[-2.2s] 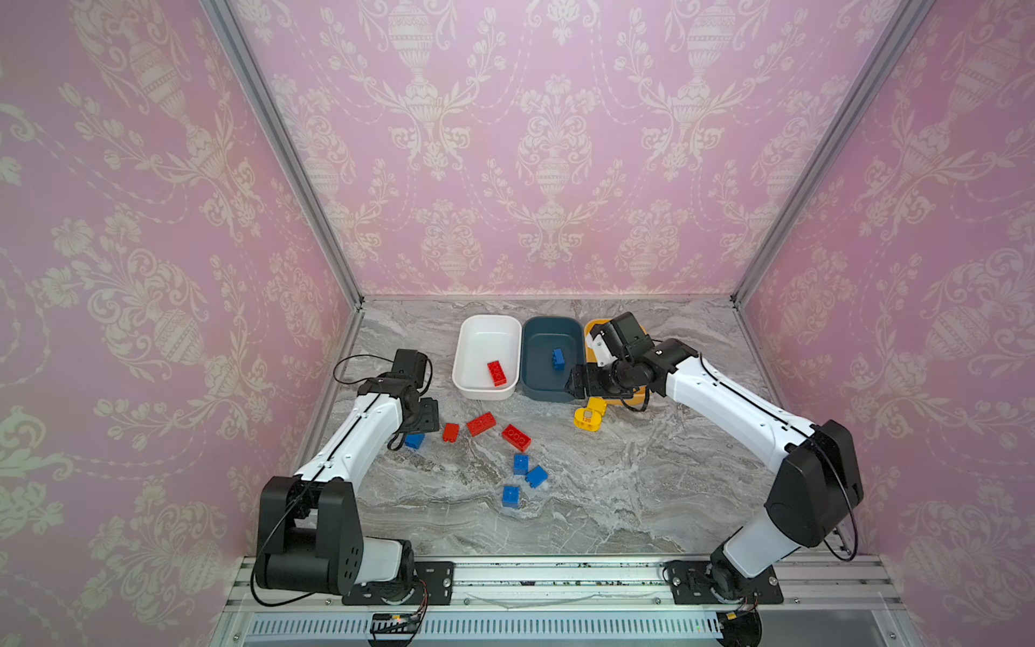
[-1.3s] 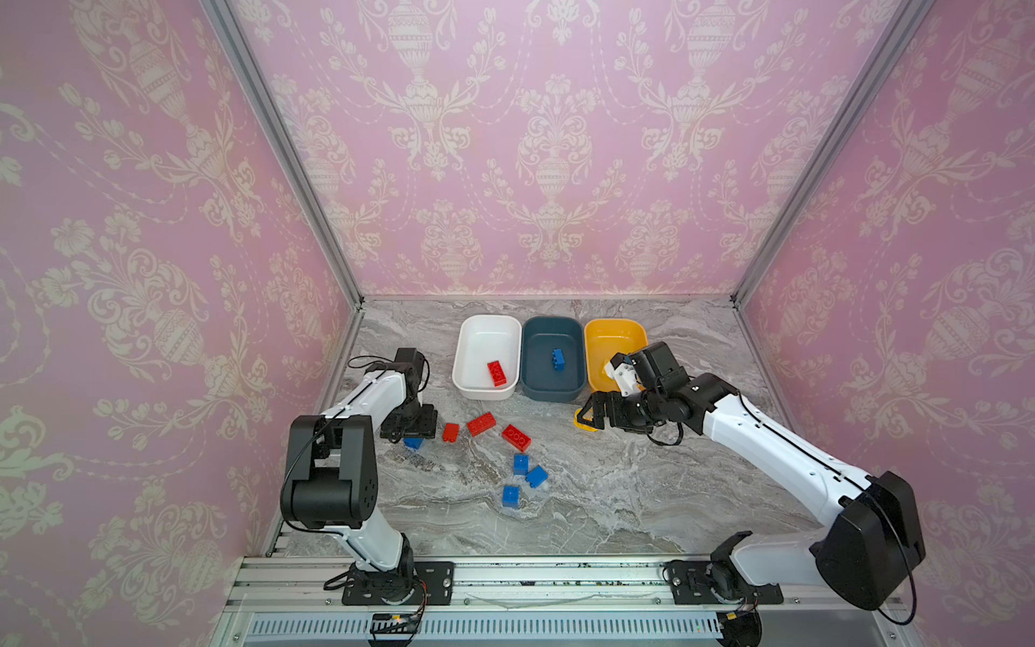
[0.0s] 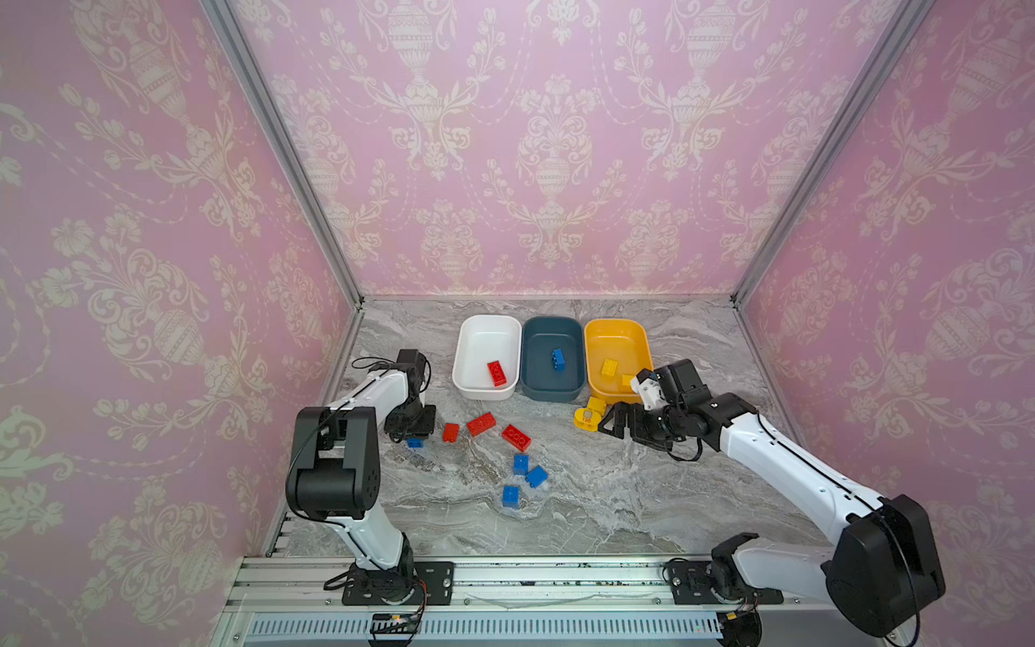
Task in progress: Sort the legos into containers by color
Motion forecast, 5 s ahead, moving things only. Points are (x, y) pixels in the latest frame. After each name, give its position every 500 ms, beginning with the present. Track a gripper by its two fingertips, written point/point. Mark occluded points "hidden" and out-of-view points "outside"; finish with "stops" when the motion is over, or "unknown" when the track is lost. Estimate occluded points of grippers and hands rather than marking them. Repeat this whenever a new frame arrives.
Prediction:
small blue brick: (416, 438) (433, 406) hidden hidden (540, 372) stops
robot's left gripper: (409, 438)/(423, 438) (428, 404)/(443, 404) (508, 367)/(521, 369) (539, 357)/(551, 359) (537, 360)/(558, 363) (536, 360)/(560, 363) (526, 351)/(557, 352) (485, 359)/(519, 352) (468, 368)/(502, 359) stops
robot's right gripper: (599, 428)/(632, 438) (601, 427)/(634, 438) (603, 426)/(636, 437) (603, 426)/(636, 437) (603, 426)/(636, 436) (603, 425)/(637, 436) (593, 424)/(630, 431) (582, 424)/(621, 431) (571, 412)/(610, 421) stops

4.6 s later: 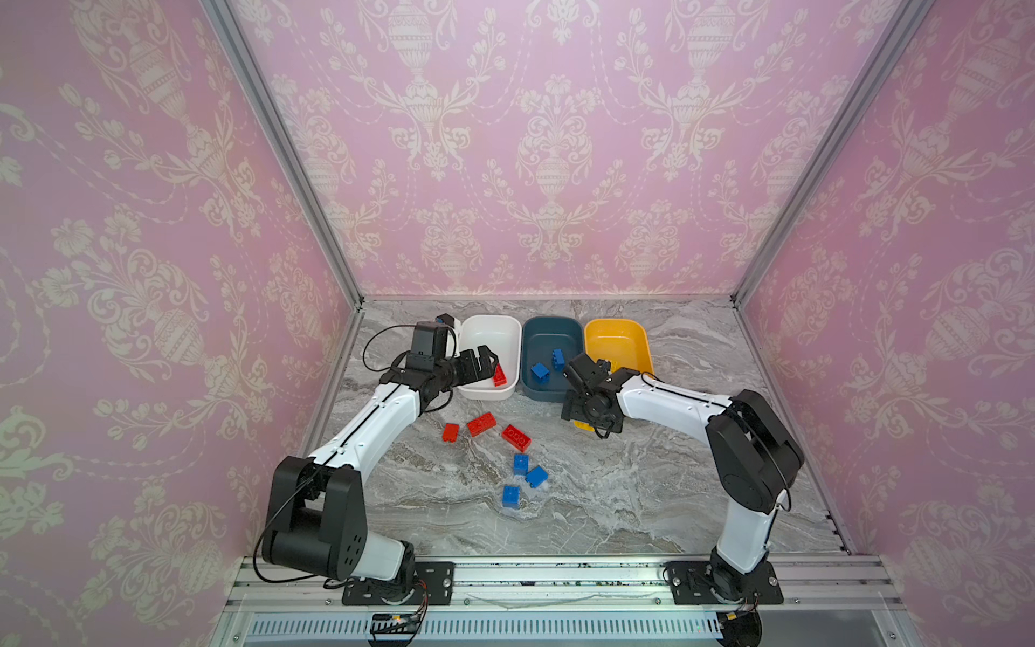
rounded yellow lego piece: (587, 419) (587, 419) (587, 419) (587, 419) (587, 418) (587, 417) hidden hidden hidden hidden (624, 343)
robot's left gripper: (463, 369)/(497, 359) (462, 369)/(496, 359) (462, 369)/(496, 359) (462, 369)/(496, 359) (462, 370)/(496, 360) (461, 373)/(495, 363) (458, 382)/(491, 372) (455, 390)/(488, 379) (451, 393)/(485, 382) (444, 404)/(480, 392) (433, 421)/(470, 412)
robot's right gripper: (570, 412)/(605, 421) (570, 413)/(603, 421) (571, 411)/(600, 419) (573, 413)/(599, 420) (576, 416)/(601, 422) (577, 406)/(603, 412) (597, 378)/(623, 385) (610, 349)/(634, 355) (613, 341)/(641, 348) (611, 338)/(642, 346) (608, 348)/(642, 356)

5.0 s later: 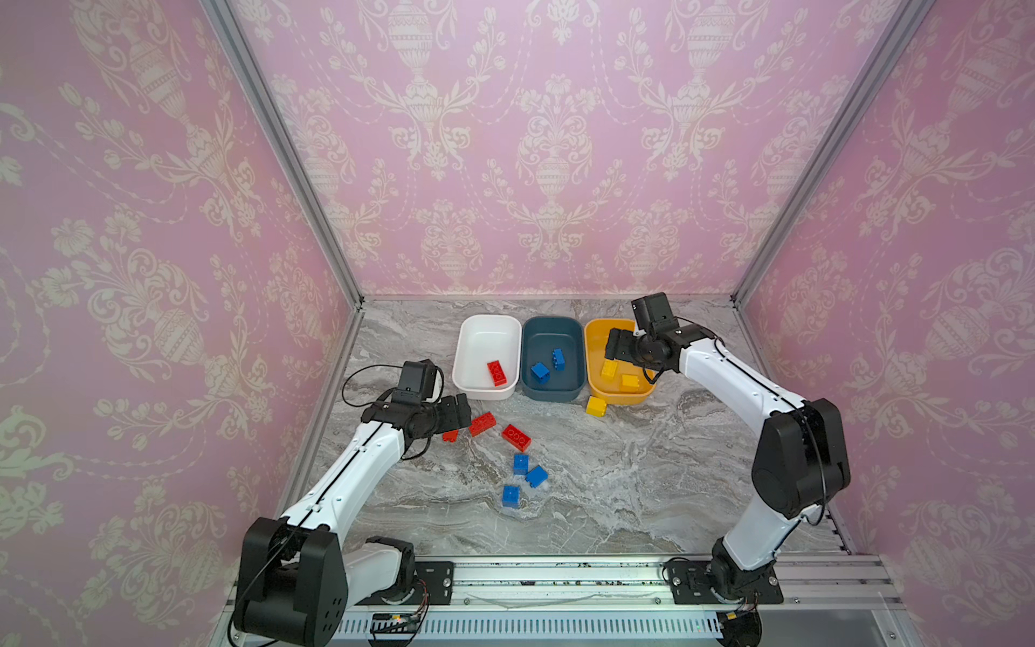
small red brick: (450, 432) (450, 432) (450, 432) (450, 432) (450, 432) (448, 430) hidden hidden hidden (477, 382) hidden
robot's left gripper: (433, 421)/(470, 412) (434, 429)/(464, 424) (436, 433)/(460, 430) (439, 435)/(459, 432) (443, 433)/(457, 431) (442, 430)/(455, 429) (452, 383)/(466, 382) (467, 364)/(480, 364) (464, 370)/(489, 370) (462, 365)/(498, 366) (456, 378)/(494, 381)
robot's right gripper: (608, 348)/(642, 356) (602, 388)/(636, 397) (594, 403)/(626, 412) stops

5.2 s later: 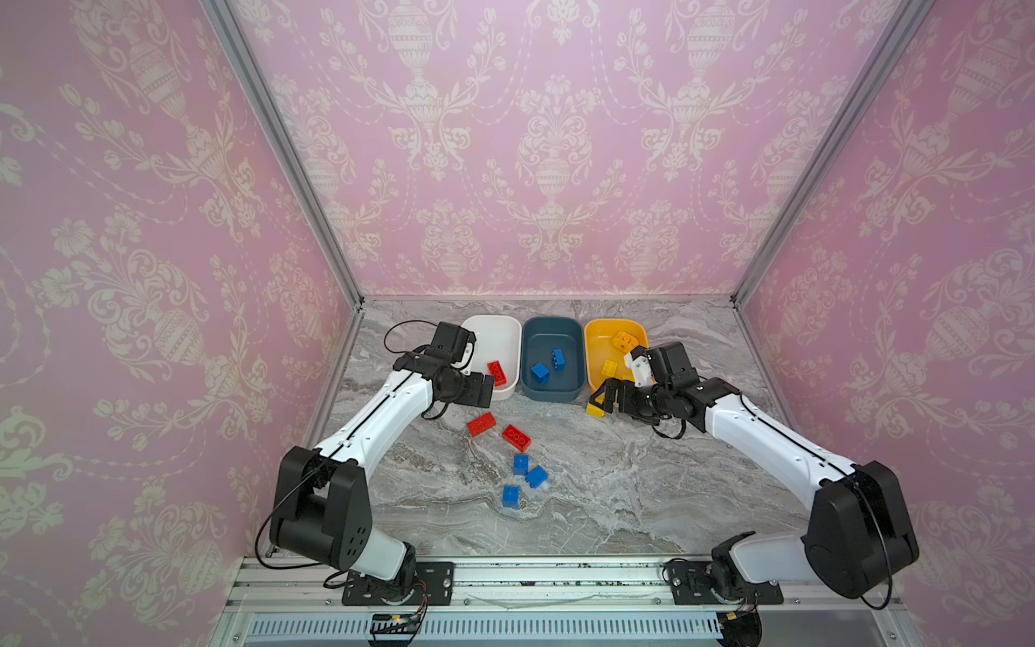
robot's left gripper: (454, 390)/(490, 395) (453, 403)/(487, 411) (460, 415)/(491, 426) (462, 421)/(488, 435) (467, 417)/(491, 431) (472, 420)/(491, 431) (476, 422)/(487, 428) (476, 422)/(487, 428) (472, 409)/(484, 415) (477, 372)/(489, 378) (467, 347)/(479, 351)

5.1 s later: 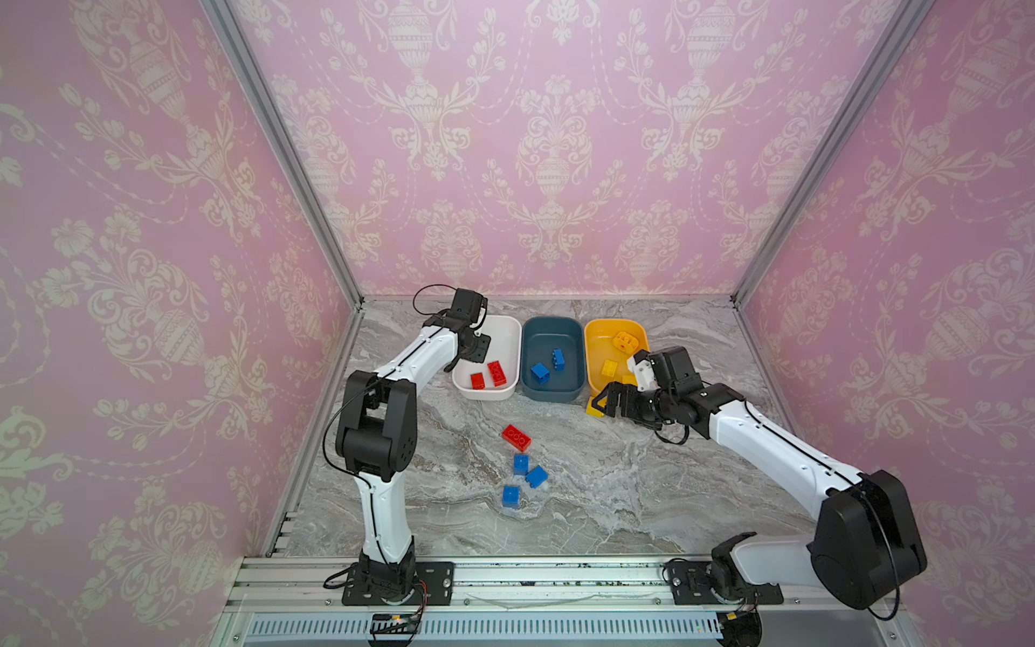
robot's left gripper: (466, 346)/(478, 350) (457, 338)/(488, 347) (453, 337)/(490, 345) (450, 354)/(490, 357) (450, 358)/(489, 359) stops
robot's right gripper: (593, 404)/(625, 414) (593, 404)/(624, 414) (587, 409)/(621, 416) (586, 409)/(622, 417) (581, 414)/(613, 422) (582, 408)/(609, 415) (581, 401)/(605, 407) (583, 402)/(601, 407) (583, 402)/(600, 407) (584, 403)/(601, 408) (598, 385)/(615, 389)

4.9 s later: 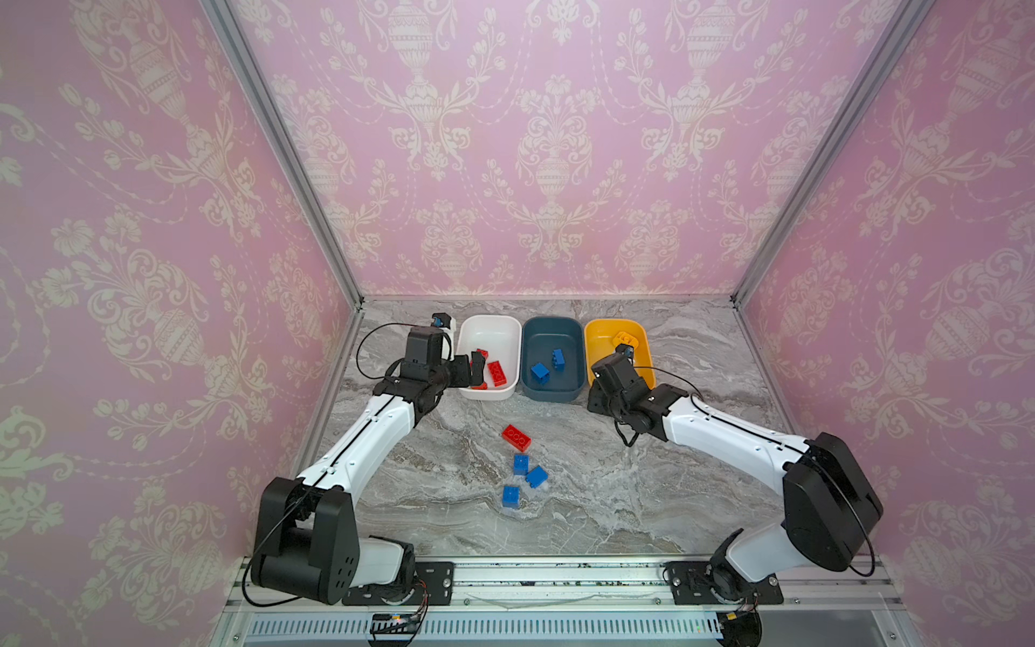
robot's left gripper: (445, 361)/(483, 360) (448, 382)/(485, 379) (448, 391)/(485, 387) (448, 397)/(485, 393) (459, 398)/(497, 400) (472, 406)/(509, 414) (490, 421)/(524, 438) (502, 426)/(533, 447) (503, 432)/(531, 452) (504, 433)/(525, 448) (503, 407)/(525, 422)
robot's right gripper: (592, 392)/(610, 396) (614, 359)/(630, 364) (621, 358)/(639, 363) (617, 354)/(643, 361) (616, 354)/(649, 364) (610, 385)/(646, 395) (607, 416)/(643, 425) stops

